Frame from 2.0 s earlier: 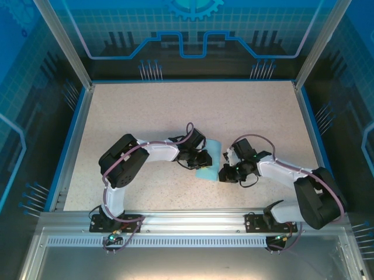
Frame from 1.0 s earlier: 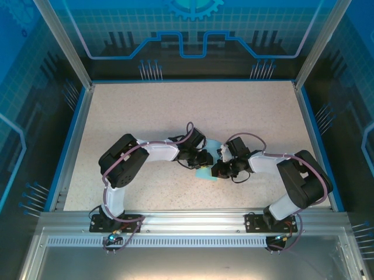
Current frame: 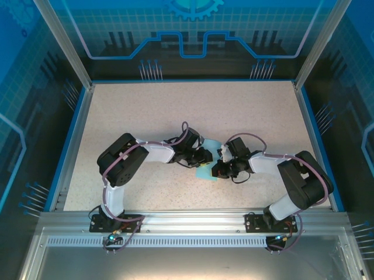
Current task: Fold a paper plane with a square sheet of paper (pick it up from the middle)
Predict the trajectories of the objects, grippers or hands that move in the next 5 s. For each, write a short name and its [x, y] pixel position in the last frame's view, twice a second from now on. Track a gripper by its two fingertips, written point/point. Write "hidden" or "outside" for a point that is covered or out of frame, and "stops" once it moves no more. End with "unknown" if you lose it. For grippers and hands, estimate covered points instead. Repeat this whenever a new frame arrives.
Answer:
robot's left gripper: [207, 163]/[211, 161] [202, 156]/[207, 154] [196, 149]/[201, 147] [206, 159]/[209, 157] [203, 162]/[206, 161] stops
robot's right gripper: [212, 175]/[212, 175] [213, 175]/[213, 175] [212, 175]/[213, 175] [212, 175]/[212, 175] [211, 174]/[212, 174] [206, 170]/[206, 170] [208, 173]/[209, 173] [215, 179]/[216, 179] [215, 169]/[217, 170] [206, 168]/[208, 169] [209, 173]/[211, 173]

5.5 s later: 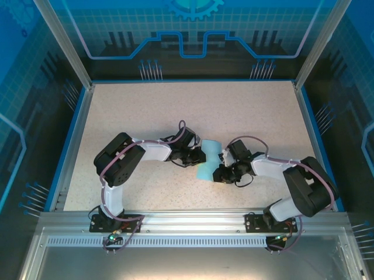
light blue folded paper: [209, 160] [209, 160] [209, 160] [209, 160] [209, 160] [209, 160] [209, 160] [209, 159] [217, 155] [226, 148] [227, 147]
robot's left gripper: [203, 162]/[205, 161] [204, 157]/[207, 156] [205, 159]/[208, 158] [206, 163]/[208, 162] [205, 164]/[207, 163] [205, 164]/[207, 163] [205, 164]/[207, 163] [205, 163]/[207, 162] [199, 155]/[202, 154] [179, 150]/[186, 148] [161, 150]/[173, 146]
robot's right gripper: [213, 180]/[216, 181] [220, 168]/[229, 170] [216, 165]/[223, 167] [214, 165]/[221, 167] [214, 165]/[220, 167] [214, 164]/[219, 166] [214, 166]/[218, 168] [214, 166]/[215, 166] [217, 165]/[217, 165] [227, 156]/[227, 156] [230, 151]/[230, 151]

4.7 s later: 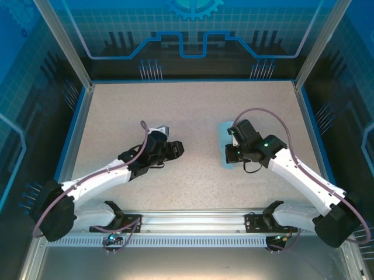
light blue folded paper: [229, 145] [225, 148] [213, 156] [206, 160] stops
robot's left gripper: [174, 149]/[181, 147] [156, 152]/[169, 148] [143, 157]/[157, 151] [140, 163]/[156, 158] [149, 174]/[166, 170] [154, 176]/[170, 173] [158, 174]/[174, 171] [161, 174]/[177, 171] [168, 171]/[184, 167] [175, 166]/[189, 162] [190, 154]/[197, 152]
robot's right gripper: [229, 154]/[229, 154] [228, 152]/[228, 152] [212, 163]/[214, 162] [197, 164]/[211, 160] [225, 173]/[242, 175] [221, 174]/[237, 176] [217, 172]/[232, 175] [214, 167]/[227, 170] [211, 162]/[223, 165] [211, 164]/[219, 165] [212, 173]/[215, 174]

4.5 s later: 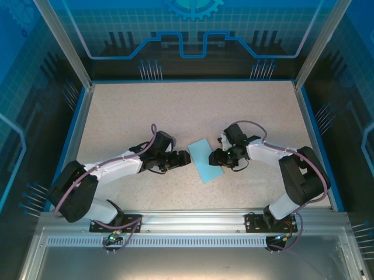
robot's left gripper: [175, 166]/[189, 161] [191, 153]/[198, 151] [196, 151]/[200, 150] [196, 152]/[200, 151] [193, 151]/[200, 149] [196, 174]/[207, 180] [196, 175]/[208, 186] [200, 173]/[207, 180] [204, 175]/[204, 175] [203, 171]/[203, 171] [203, 171]/[203, 171]
robot's right gripper: [210, 163]/[219, 165] [211, 173]/[214, 174] [211, 165]/[219, 168] [207, 158]/[213, 160] [210, 159]/[210, 159] [210, 160]/[210, 160] [210, 160]/[210, 160] [210, 159]/[210, 160] [210, 159]/[212, 160] [212, 152]/[214, 152] [207, 150]/[207, 150]

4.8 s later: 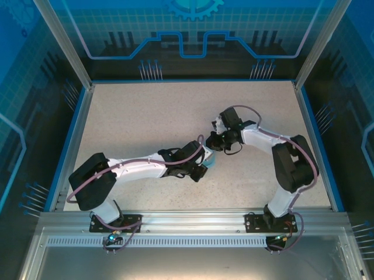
robot's right gripper: [206, 148]/[207, 148] [208, 155]/[208, 155] [208, 155]/[209, 155] [207, 155]/[209, 155] [214, 145]/[217, 146] [219, 156]/[222, 156] [215, 163]/[217, 164] [213, 160]/[214, 160] [213, 162]/[214, 162] [208, 165]/[209, 165] [202, 167]/[203, 168]

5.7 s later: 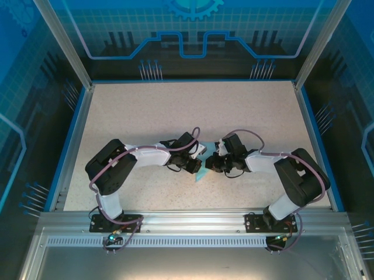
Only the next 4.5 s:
robot's right gripper: [205, 166]/[206, 167] [208, 165]/[209, 166] [210, 158]/[211, 159] [212, 158]/[213, 158] [213, 160]/[214, 160] [208, 168]/[209, 169] [204, 171]/[205, 172] [203, 171]/[203, 172] [201, 174]/[202, 174] [199, 173]/[200, 174]

